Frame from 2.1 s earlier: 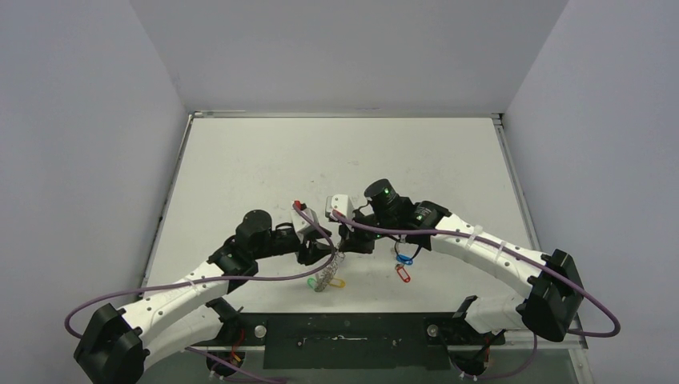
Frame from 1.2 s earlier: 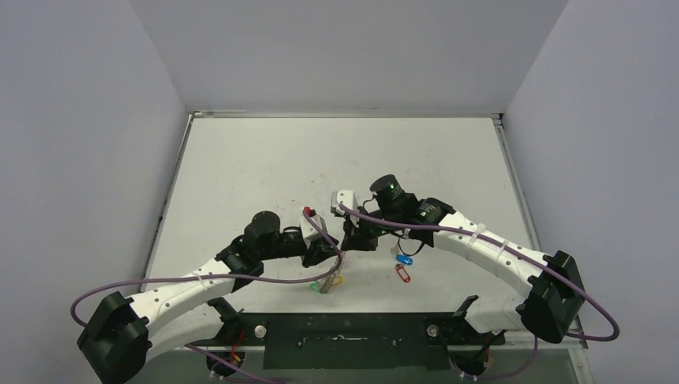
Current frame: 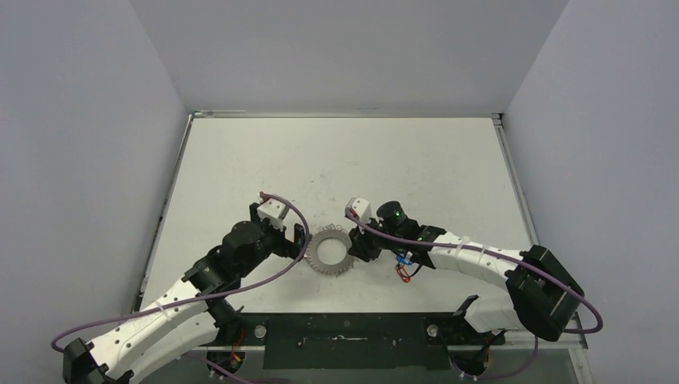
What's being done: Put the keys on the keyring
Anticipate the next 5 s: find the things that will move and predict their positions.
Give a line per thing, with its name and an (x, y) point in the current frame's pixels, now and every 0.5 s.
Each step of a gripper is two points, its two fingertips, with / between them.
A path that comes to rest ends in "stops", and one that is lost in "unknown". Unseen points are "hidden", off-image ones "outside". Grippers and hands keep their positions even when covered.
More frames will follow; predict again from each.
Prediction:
robot's left gripper: (282, 219)/(311, 234) (287, 236)/(317, 240) (287, 249)/(315, 249) (289, 236)/(316, 239) (309, 235)/(325, 255) (343, 246)/(345, 261) (353, 256)/(354, 265) (357, 262)/(357, 266) (355, 262)/(356, 265) (352, 258)/(352, 269) (346, 249)/(350, 263)
robot's right gripper: (349, 251)/(352, 244) (350, 218)/(373, 202) (357, 225)/(379, 212) (352, 242)/(371, 226) (357, 243)/(371, 222) (365, 237)/(380, 220) (367, 233)/(383, 217) stops

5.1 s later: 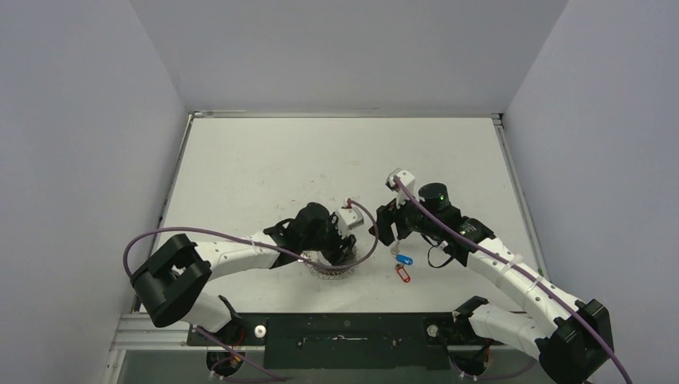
large metal keyring disc: (333, 252) (333, 252) (333, 252) (333, 252) (335, 248) (334, 242) (333, 241) (321, 239) (311, 236) stops
key with green tag: hidden (295, 258) (295, 258) (299, 256) (309, 235) (318, 221) (320, 218) (311, 214) (302, 211) stops
key with yellow tag: hidden (301, 245) (300, 243) hidden hidden (327, 214) (327, 214) (320, 211) (314, 208) stops
robot's left gripper: (346, 243)/(354, 255) (329, 245)/(343, 248) (288, 261)/(301, 253) (297, 257)/(308, 249) (307, 241)/(314, 235) (321, 211)/(329, 207) (305, 206)/(318, 203) (281, 238)/(298, 233) (255, 240)/(283, 227) (286, 255)/(299, 245) (306, 254)/(316, 247)
robot's right gripper: (370, 229)/(387, 215) (375, 222)/(394, 212) (364, 230)/(382, 222) (353, 238)/(367, 232) (348, 240)/(360, 235) (349, 245)/(361, 240) (350, 244)/(362, 240) (338, 251)/(351, 249) (322, 248)/(335, 245) (339, 237)/(353, 234) (344, 240)/(358, 237)

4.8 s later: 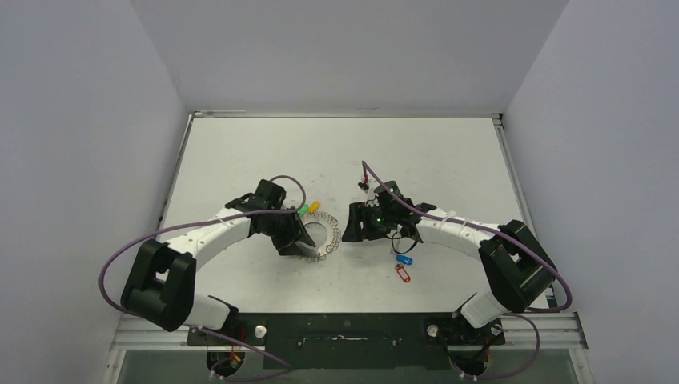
large metal keyring disc: (314, 236) (314, 236) (314, 236) (314, 236) (313, 238) (312, 240) (311, 243) (324, 236) (339, 227) (337, 231) (326, 226)
key with green tag: (303, 211) (303, 209) (303, 209) (303, 209) (300, 223) (297, 238) (294, 253) (313, 242) (328, 223) (323, 232) hidden
key with yellow tag: (314, 208) (314, 208) (314, 208) (314, 208) (309, 222) (304, 237) (299, 252) hidden hidden hidden hidden
robot's left gripper: (303, 253)/(313, 245) (307, 257)/(315, 251) (308, 257)/(313, 254) (309, 257)/(311, 255) (305, 244)/(307, 244) (301, 242)/(303, 241) (311, 213)/(313, 214) (322, 206)/(323, 208) stops
robot's right gripper: (343, 239)/(357, 237) (345, 241)/(359, 238) (345, 240)/(360, 238) (346, 238)/(361, 236) (348, 235)/(363, 231) (349, 232)/(364, 225) (343, 214)/(356, 192) (336, 205)/(344, 182) (331, 207)/(333, 188) (326, 208)/(326, 202) (327, 212)/(327, 203)

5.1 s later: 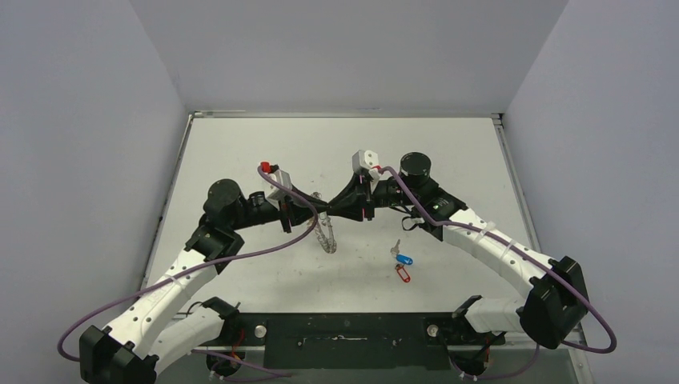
large metal keyring disc: (324, 224) (330, 222) (331, 221) (332, 222) (335, 224) (333, 226) (331, 236) (311, 257) (303, 265) stops
key with green tag: hidden hidden hidden (335, 220) (334, 220) hidden hidden (332, 247) stops
key with yellow tag: hidden hidden (332, 230) hidden hidden (328, 236) (329, 244) (331, 254) stops
robot's left gripper: (327, 204)/(328, 206) (321, 194)/(327, 211) (309, 195)/(316, 208) (320, 200)/(324, 208) (330, 201)/(331, 203) (329, 204)/(329, 207) (328, 206)/(328, 209) (329, 208)/(330, 210) (310, 212)/(319, 219) (272, 236)/(288, 230) (237, 240)/(255, 230)
robot's right gripper: (327, 210)/(327, 205) (330, 205)/(330, 202) (332, 204)/(332, 201) (332, 205)/(332, 202) (333, 204)/(333, 202) (333, 209)/(335, 192) (337, 206)/(337, 189) (334, 214)/(333, 197) (335, 231)/(338, 209) (317, 248)/(323, 229) (280, 262)/(287, 250)

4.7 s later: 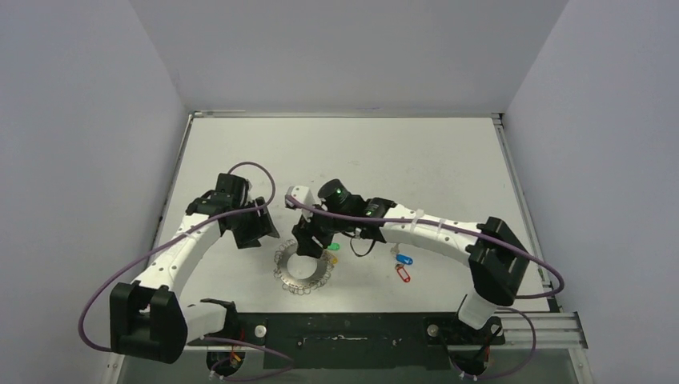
large metal keyring disc: (302, 265) (302, 265) (302, 265) (302, 265) (303, 263) (303, 259) (303, 254) (309, 256) (320, 261) (331, 267) (323, 265)
key with green tag: (331, 246) (331, 246) (331, 246) (331, 246) (331, 246) (330, 245) (329, 244) (329, 247) (329, 252) (329, 257) (318, 258)
key with yellow tag: (332, 259) (332, 259) (332, 259) (332, 259) (332, 258) (333, 256) (333, 253) (335, 256) (338, 263) (341, 271) (337, 265)
robot's left gripper: (260, 244)/(277, 236) (222, 235)/(239, 225) (211, 232)/(229, 223) (212, 232)/(230, 223) (212, 232)/(231, 223) (212, 232)/(231, 224) (223, 227)/(241, 223) (264, 214)/(277, 219) (290, 209)/(296, 220) (323, 240)/(325, 250) (320, 240)/(321, 246)
robot's right gripper: (298, 253)/(305, 235) (277, 262)/(285, 252) (269, 255)/(277, 249) (275, 258)/(282, 252) (274, 261)/(279, 257) (274, 261)/(276, 260) (288, 245)/(290, 244) (310, 220)/(311, 218) (322, 237)/(322, 235) (328, 248)/(328, 245) (324, 244)/(324, 242)

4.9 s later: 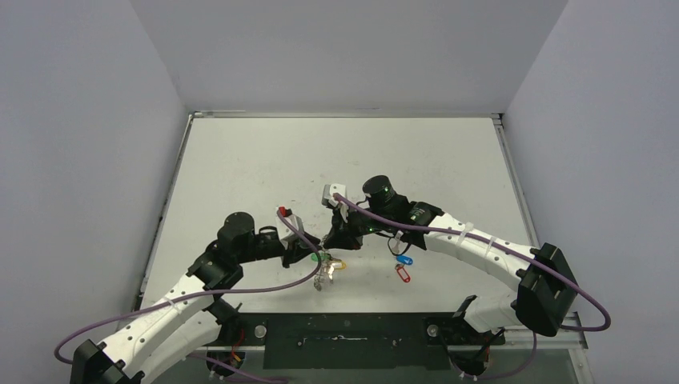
key with blue tag: (401, 256) (401, 256) (401, 256) (401, 256) (401, 256) (401, 256) (401, 256) (401, 256) (395, 255) (375, 253) (362, 251)
robot's right gripper: (324, 245)/(324, 242) (323, 244)/(323, 242) (323, 244)/(323, 242) (321, 244)/(325, 229) (327, 224)/(341, 199) (374, 217)/(393, 211) (396, 244)/(407, 240) (390, 256)/(398, 251) (392, 257)/(395, 255) (387, 247)/(389, 246) (354, 248)/(355, 246)

